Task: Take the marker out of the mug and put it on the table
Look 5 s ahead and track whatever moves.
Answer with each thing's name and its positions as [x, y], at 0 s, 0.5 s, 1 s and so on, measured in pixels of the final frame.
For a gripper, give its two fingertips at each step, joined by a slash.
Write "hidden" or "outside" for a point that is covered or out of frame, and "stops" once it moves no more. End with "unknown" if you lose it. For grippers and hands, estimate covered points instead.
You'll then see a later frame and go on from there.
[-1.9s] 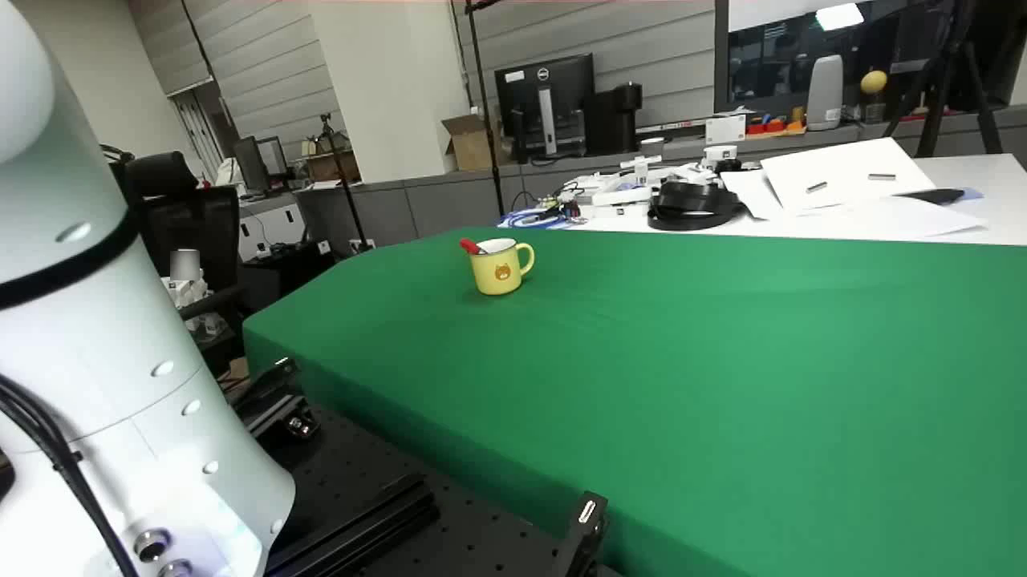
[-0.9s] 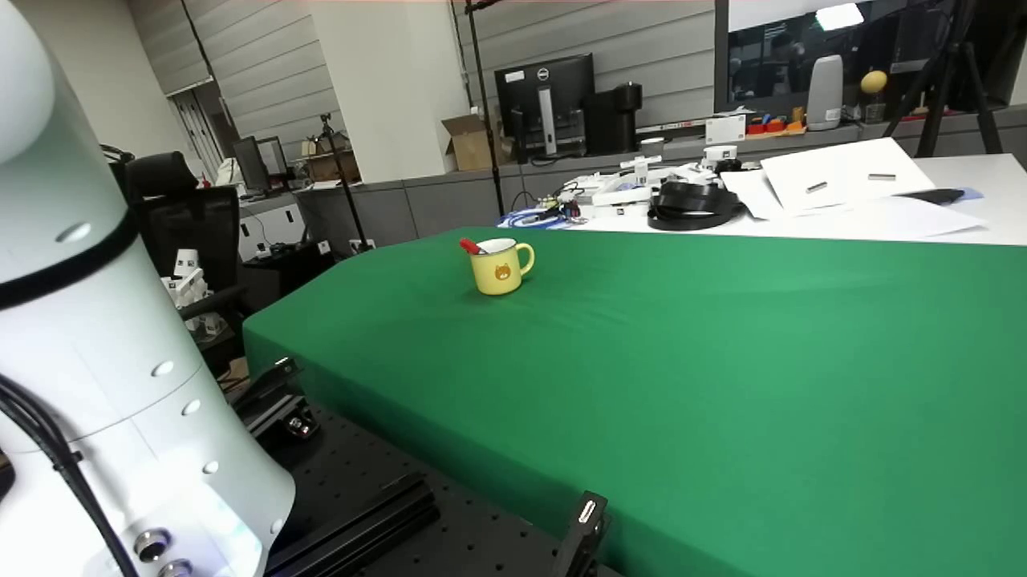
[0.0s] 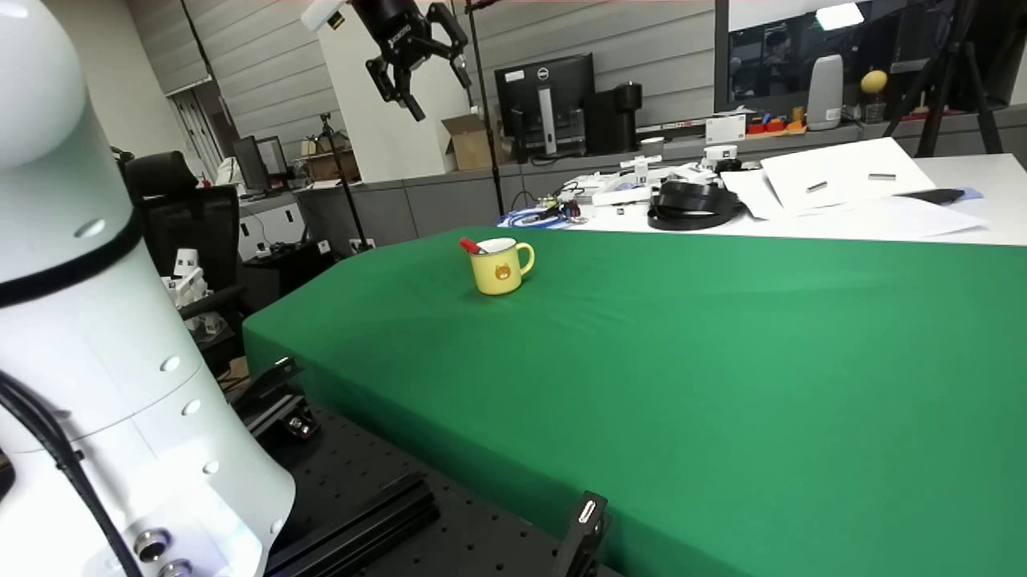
gripper: [466, 86]/[424, 116] [455, 151]/[414, 179] [456, 187]/[416, 217] [456, 192]/[416, 222] [463, 188]/[427, 222] [470, 193]/[437, 229] [474, 198]/[444, 234] [478, 211]/[448, 246] [480, 217]/[450, 250] [480, 230]/[463, 249] [475, 236]/[468, 243]

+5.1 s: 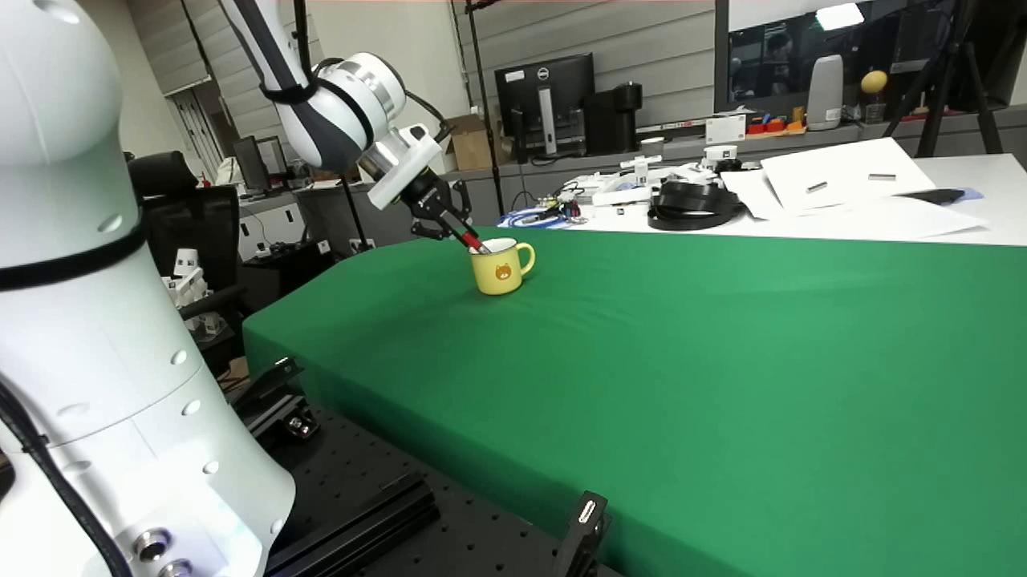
marker with red cap: [489, 260] [489, 245] [483, 189] [502, 175] [541, 223] [563, 297] [555, 342] [553, 348] [550, 352] [555, 354] [563, 353]
gripper: [475, 236]/[467, 243] [473, 221]/[466, 228] [469, 167]/[462, 175] [484, 146]/[476, 156] [525, 195]/[516, 206] [544, 268]/[534, 278] [540, 311]/[529, 320] [544, 319]/[532, 327] [544, 326]/[533, 334] [550, 314]/[527, 329] [553, 217]/[508, 251]

